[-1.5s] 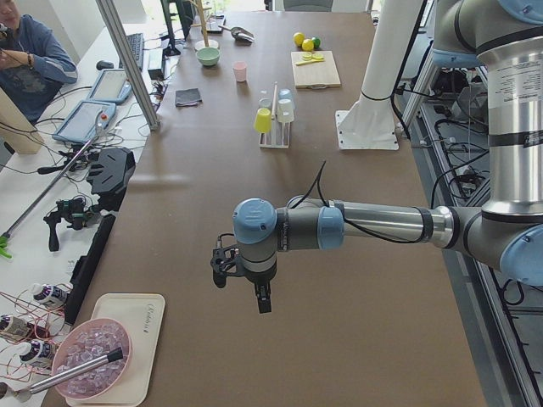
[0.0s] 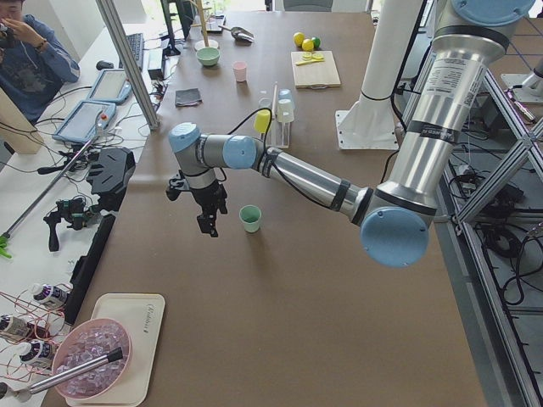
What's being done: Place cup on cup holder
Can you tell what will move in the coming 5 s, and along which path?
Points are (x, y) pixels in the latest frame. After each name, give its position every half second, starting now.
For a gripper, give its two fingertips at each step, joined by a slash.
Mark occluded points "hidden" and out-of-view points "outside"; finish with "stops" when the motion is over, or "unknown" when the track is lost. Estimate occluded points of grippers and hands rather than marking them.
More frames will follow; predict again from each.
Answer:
robot's left gripper: (215, 237)/(224, 215) (214, 212)/(227, 198) (216, 208)/(233, 195) (222, 210)/(239, 197) (229, 211)/(246, 199) (230, 216)/(250, 205) (237, 221)/(256, 209) (238, 226)/(257, 214) (241, 227)/(260, 216) stops
robot's right gripper: (268, 10)/(269, 3) (268, 11)/(270, 3) (266, 11)/(268, 4) (256, 18)/(257, 10) (243, 26)/(243, 18) (232, 37)/(232, 29) (222, 53)/(221, 44) (221, 60)/(219, 52) (218, 64)/(217, 57) (223, 71)/(222, 63) (234, 75)/(233, 67)

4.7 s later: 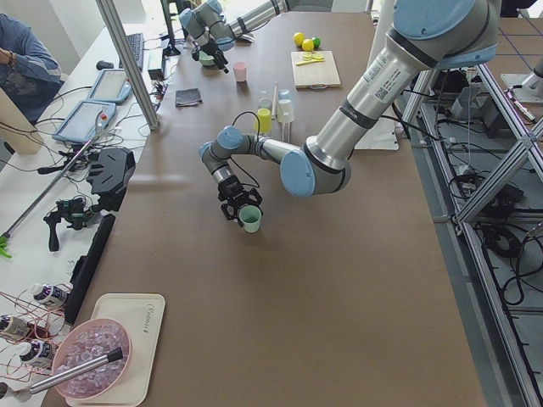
green cup: (250, 219) (250, 219) (250, 219) (250, 219) (243, 214) (241, 200) (241, 179) (240, 153) (241, 129) (252, 116) (263, 104)
pink cup: (240, 71) (240, 71) (241, 70) (241, 69) (242, 69) (242, 69) (242, 69) (242, 69) (241, 68) (235, 61) (229, 55)
robot's left gripper: (243, 227)/(262, 216) (245, 228)/(262, 218) (245, 229)/(263, 219) (245, 229)/(262, 220) (243, 226)/(258, 219) (228, 213)/(244, 207) (236, 189)/(250, 183) (239, 163)/(251, 155) (237, 145)/(249, 135) (242, 127)/(254, 119) (258, 116)/(269, 109)
robot's right gripper: (228, 72)/(227, 64) (238, 75)/(236, 67) (240, 74)/(237, 67) (242, 76)/(239, 69) (243, 77)/(240, 69) (244, 77)/(241, 69) (245, 78)/(242, 70) (245, 78)/(242, 70) (245, 76)/(242, 70) (241, 70)/(238, 64) (231, 62)/(227, 57)

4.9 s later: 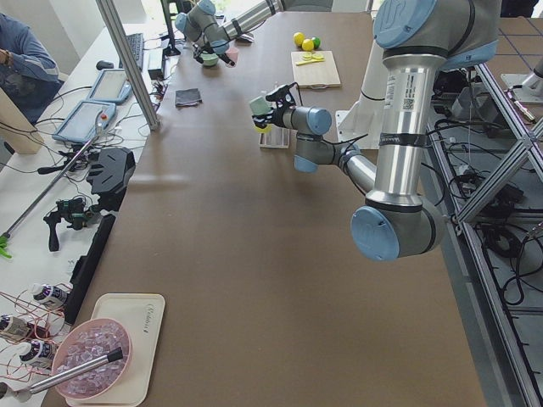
green cup: (260, 106) (272, 100) (278, 98) (281, 99) (283, 99) (283, 100) (283, 101) (284, 109) (284, 121) stops
pink cup: (231, 57) (224, 51) (221, 50) (221, 52) (221, 54) (224, 57) (228, 60) (234, 63) (245, 67) (256, 71) (260, 75)
robot's left gripper: (254, 117)/(266, 110) (266, 111)/(277, 105) (275, 103)/(286, 97) (278, 105)/(288, 99) (276, 108)/(285, 101) (276, 111)/(285, 103) (277, 112)/(285, 104) (276, 113)/(286, 104) (275, 111)/(288, 101) (270, 105)/(283, 95) (248, 121)/(262, 112)
robot's right gripper: (234, 64)/(230, 59) (225, 58)/(220, 53) (223, 57)/(219, 52) (221, 63)/(217, 58) (220, 61)/(215, 57) (221, 62)/(215, 58) (225, 66)/(216, 63) (234, 67)/(224, 65) (247, 68)/(236, 68) (261, 70)/(249, 72) (260, 75)/(248, 76)

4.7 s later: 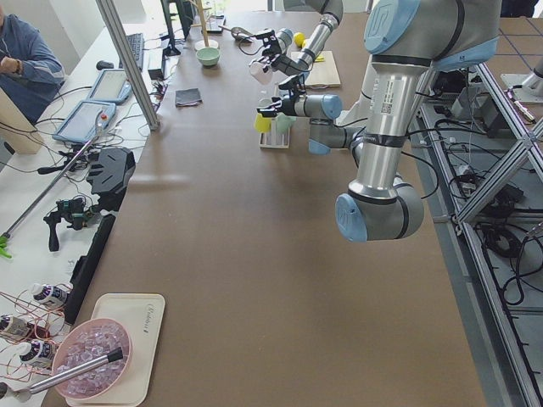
pink cup: (260, 73) (260, 77) (259, 81) (260, 84) (262, 85) (264, 86) (265, 86) (265, 87) (265, 91) stops
robot's left gripper: (259, 110)/(272, 100) (243, 138)/(255, 127) (235, 173)/(244, 159) (234, 217)/(238, 197) (237, 264)/(239, 238) (245, 285)/(245, 257) (249, 291)/(247, 261) (251, 295)/(247, 265) (250, 296)/(247, 265) (249, 297)/(246, 266) (244, 303)/(243, 273)
robot's right gripper: (262, 72)/(250, 73) (256, 79)/(244, 80) (256, 84)/(244, 84) (260, 84)/(248, 84) (263, 84)/(251, 85) (266, 84)/(254, 85) (266, 84)/(254, 85) (266, 85)/(254, 86) (268, 84)/(252, 86) (266, 81)/(250, 83) (248, 66)/(232, 66)

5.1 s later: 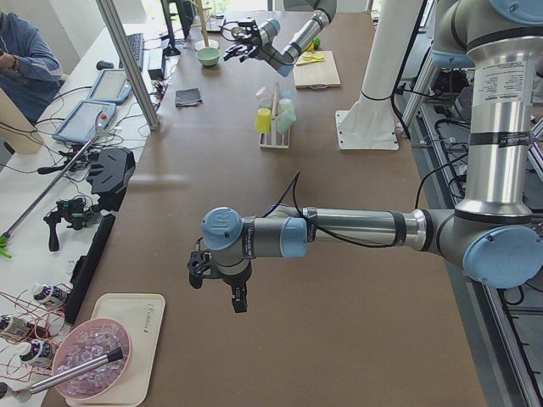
robot's right gripper: (240, 62)/(225, 61) (216, 64)/(207, 58) (224, 63)/(220, 53) (241, 46)/(241, 38) (259, 36)/(261, 27) (272, 19)/(275, 10) (276, 10)/(280, 4) stops

